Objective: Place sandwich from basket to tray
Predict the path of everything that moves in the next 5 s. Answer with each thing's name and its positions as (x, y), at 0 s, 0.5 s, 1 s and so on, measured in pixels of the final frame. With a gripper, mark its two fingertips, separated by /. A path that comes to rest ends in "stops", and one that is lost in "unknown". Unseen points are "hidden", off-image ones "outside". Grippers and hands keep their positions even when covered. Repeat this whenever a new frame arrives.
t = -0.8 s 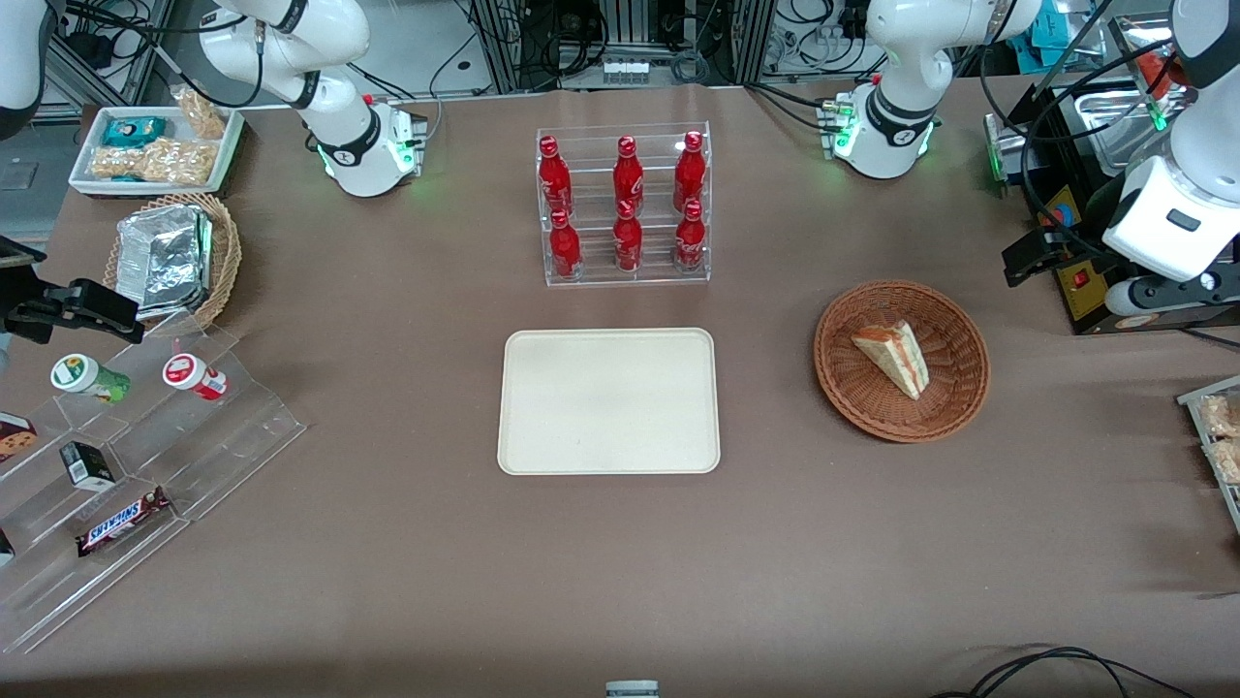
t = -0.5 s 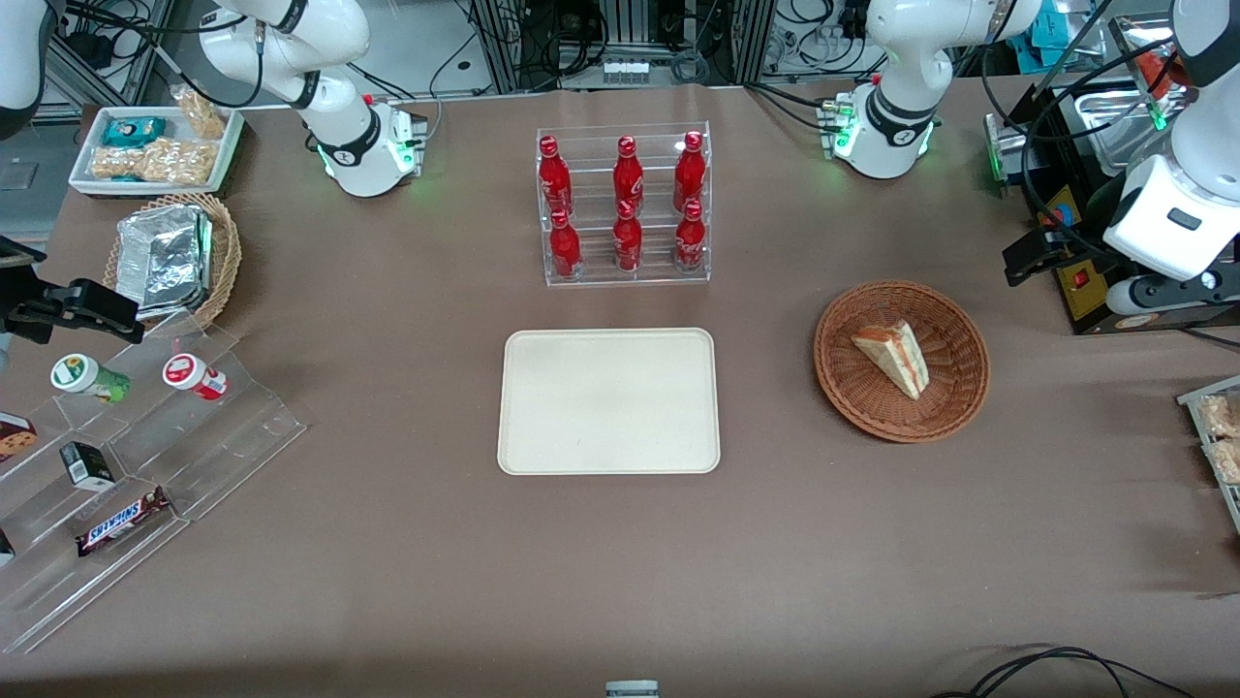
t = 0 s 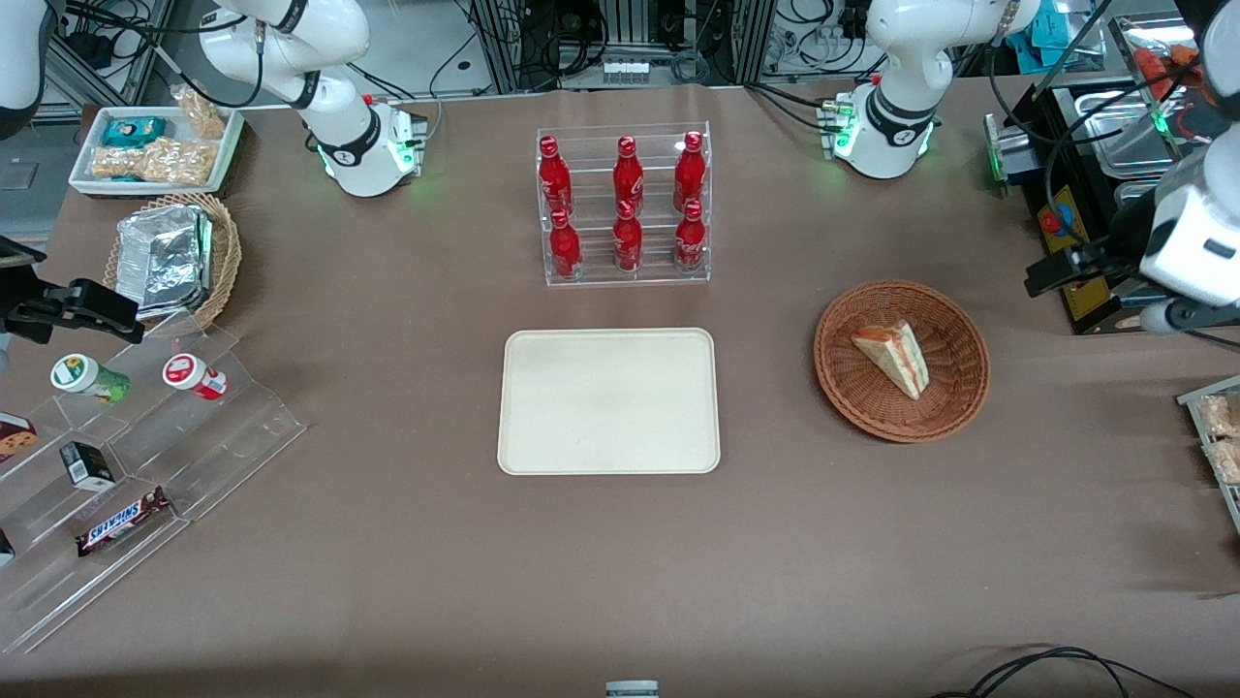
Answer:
triangular sandwich: (893, 357) (893, 357) (893, 357) (893, 357) (893, 361) (836, 368) (757, 375) (679, 381) (631, 381) stops
gripper: (1031, 291)/(1103, 271) (960, 364)/(1004, 328) (902, 367)/(934, 328) (884, 371)/(913, 331) (882, 365)/(901, 337) (892, 354)/(902, 342) (803, 351)/(810, 346) (674, 358)/(682, 356) (627, 359)/(638, 357) (615, 379)/(645, 374) (676, 410)/(734, 390)

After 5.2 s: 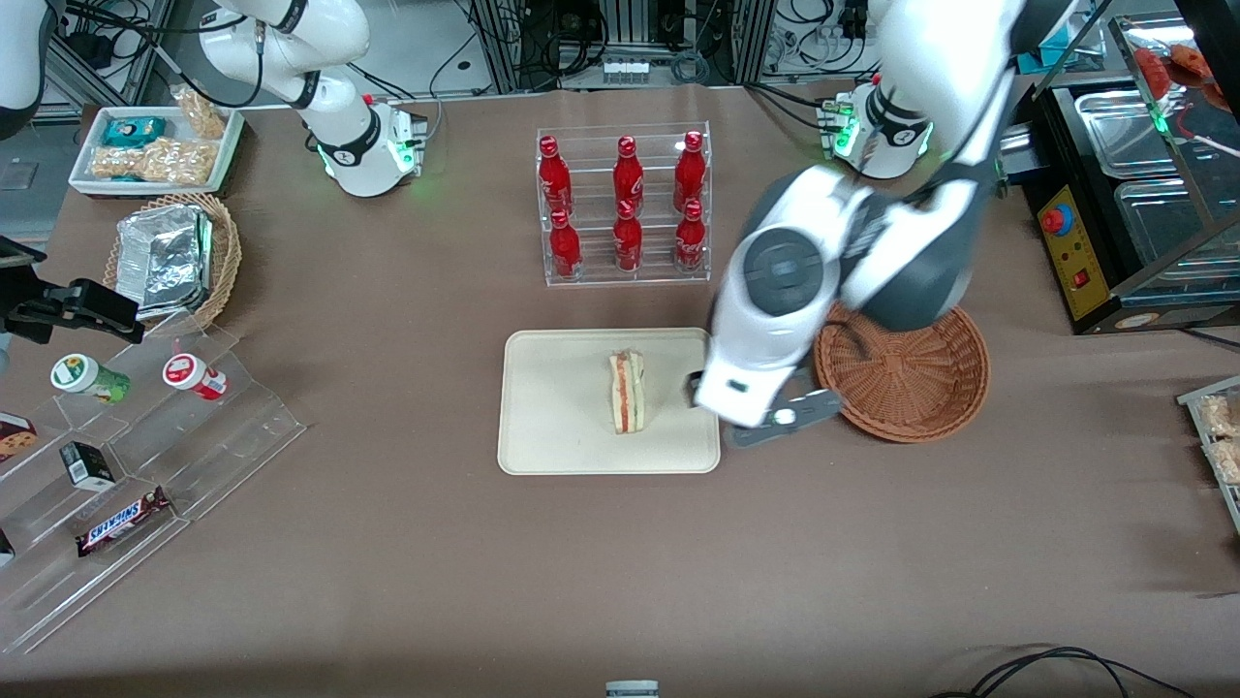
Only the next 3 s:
gripper: (711, 401)/(773, 378) (913, 365)/(984, 340) (995, 318)/(1069, 293) (1031, 261)/(1111, 245) (1051, 262)/(1136, 254) (1034, 265)/(1116, 259) (1033, 265)/(1115, 260)

